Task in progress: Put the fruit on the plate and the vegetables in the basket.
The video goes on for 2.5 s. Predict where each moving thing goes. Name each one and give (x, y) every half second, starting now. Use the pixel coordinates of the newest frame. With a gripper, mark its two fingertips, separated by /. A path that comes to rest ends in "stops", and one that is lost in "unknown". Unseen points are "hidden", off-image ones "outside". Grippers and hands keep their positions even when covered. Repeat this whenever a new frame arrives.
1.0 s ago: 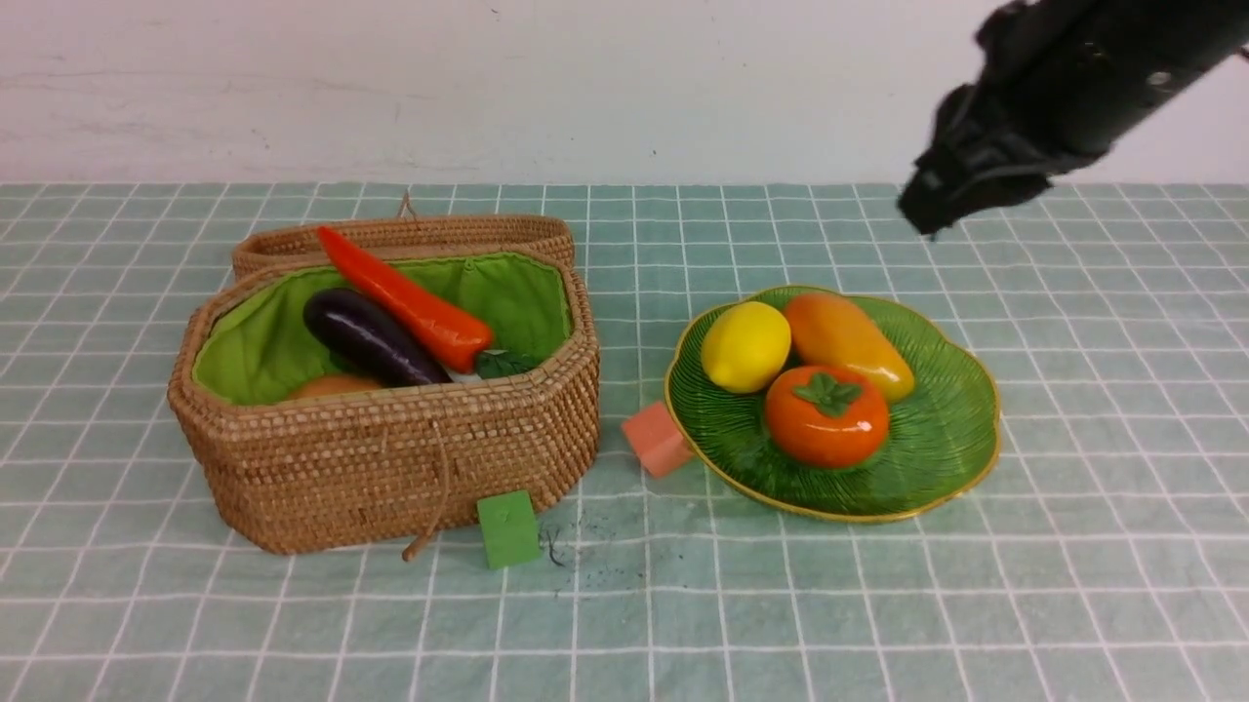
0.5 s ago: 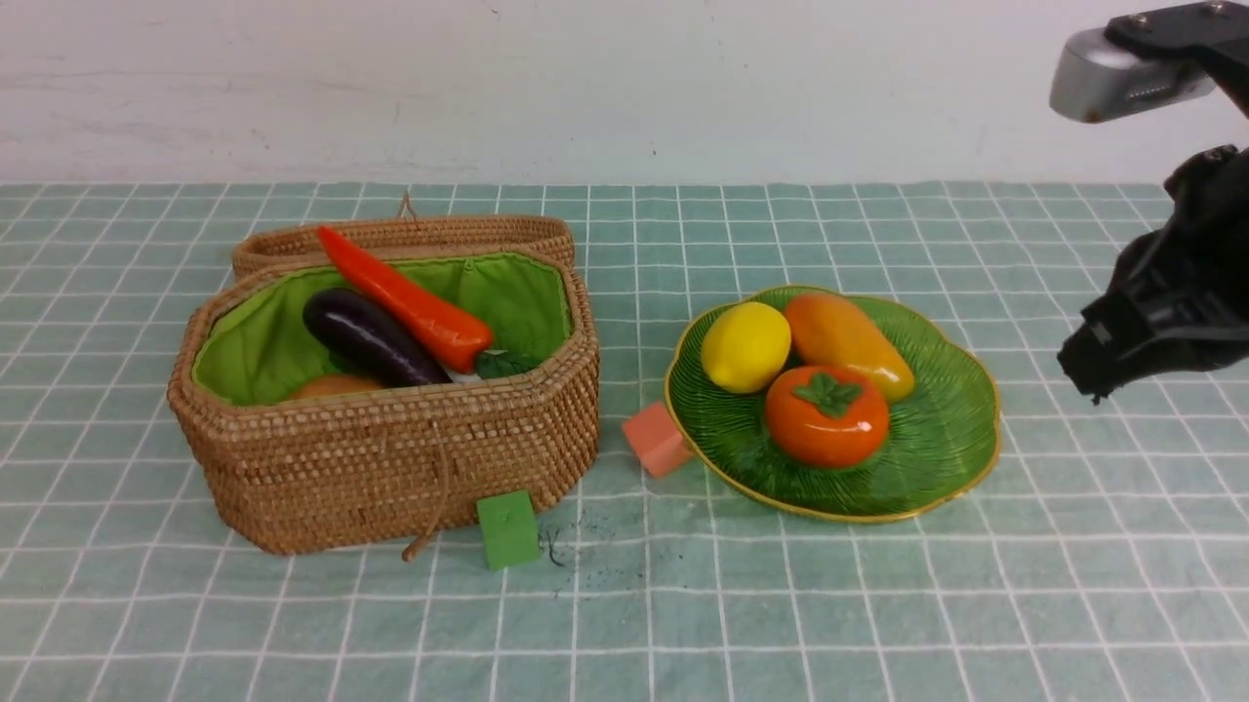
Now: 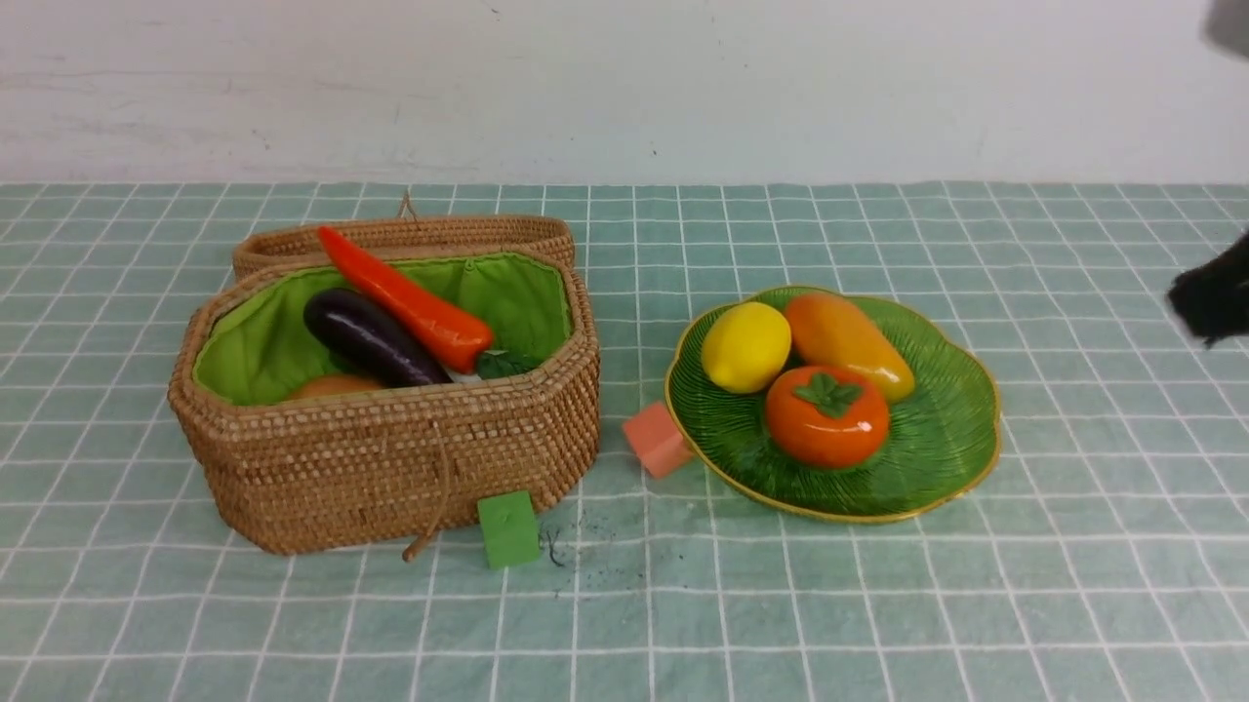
robot's right gripper: (1191, 300)/(1192, 299) outside outside stops

